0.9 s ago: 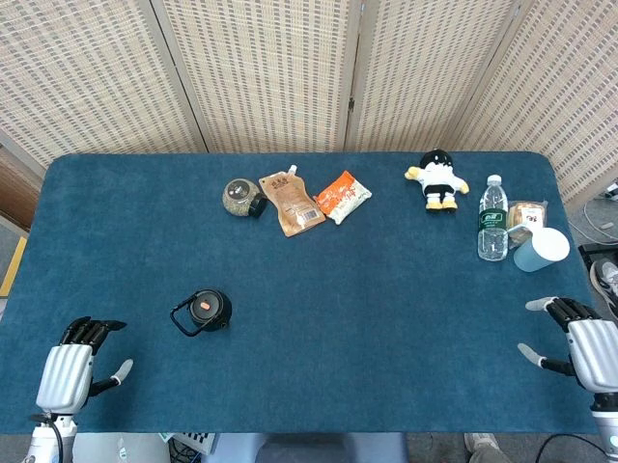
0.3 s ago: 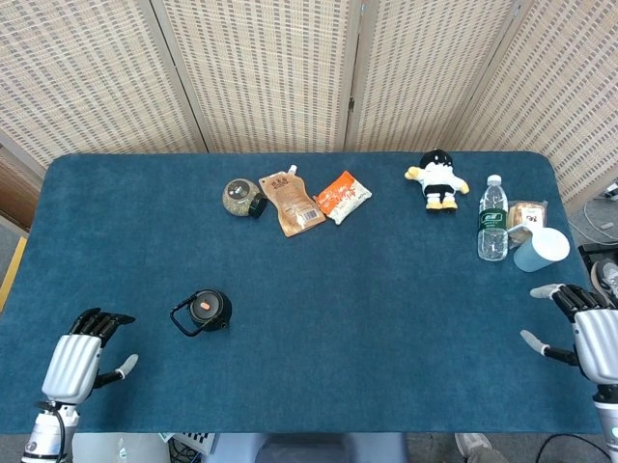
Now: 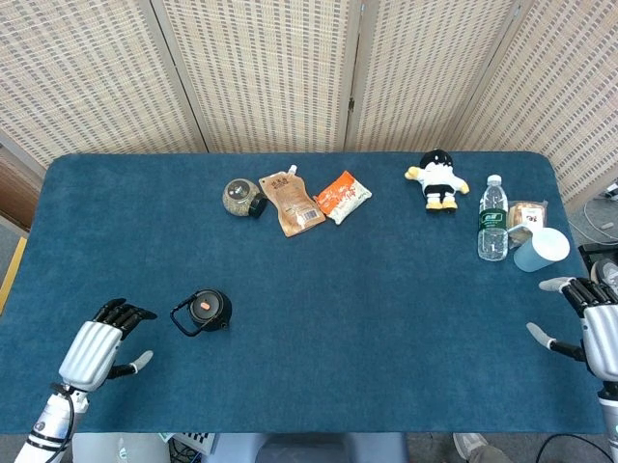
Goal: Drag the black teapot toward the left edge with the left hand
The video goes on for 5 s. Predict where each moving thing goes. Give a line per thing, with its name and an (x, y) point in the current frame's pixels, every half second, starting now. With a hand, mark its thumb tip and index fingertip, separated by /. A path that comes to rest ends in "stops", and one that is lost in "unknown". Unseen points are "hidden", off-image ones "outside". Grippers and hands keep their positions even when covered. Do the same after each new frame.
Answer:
black teapot: (206, 311) (206, 311) (206, 311) (206, 311) (206, 311) (206, 311) (206, 313) (205, 314) (204, 318) (201, 322) (192, 329)
left robot hand: (152, 352)/(156, 316) (176, 348)/(184, 313) (184, 347)/(193, 316) (185, 347)/(195, 317) (186, 346)/(196, 318) (187, 349)/(196, 322) (190, 352)/(198, 327) (191, 356)/(197, 330) (198, 357)/(198, 332) (206, 354)/(199, 330) (204, 342)/(192, 326)
right robot hand: (527, 324)/(539, 286) (529, 325)/(541, 287) (528, 326)/(538, 287) (526, 325)/(537, 287) (527, 327)/(538, 288) (527, 328)/(539, 290) (531, 330)/(542, 292) (534, 332)/(546, 294) (537, 333)/(549, 295) (535, 332)/(548, 293) (533, 330)/(545, 291)

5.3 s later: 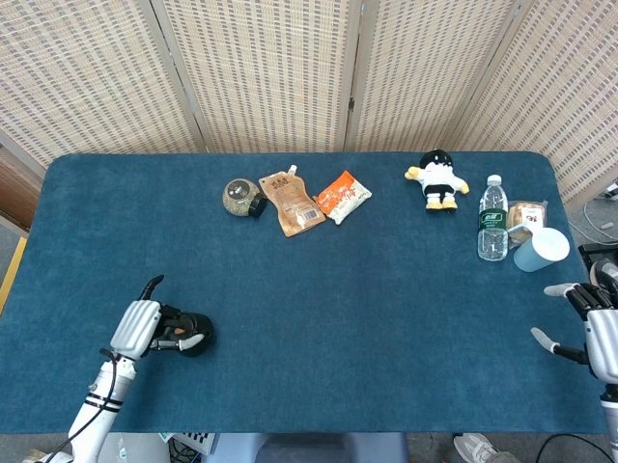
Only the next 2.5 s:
black teapot: (186, 333) (171, 328) (167, 325) (158, 319) stops
left robot hand: (203, 336)/(188, 323) (179, 314)/(166, 313) (178, 314)/(165, 312) (170, 312)/(157, 311) stops

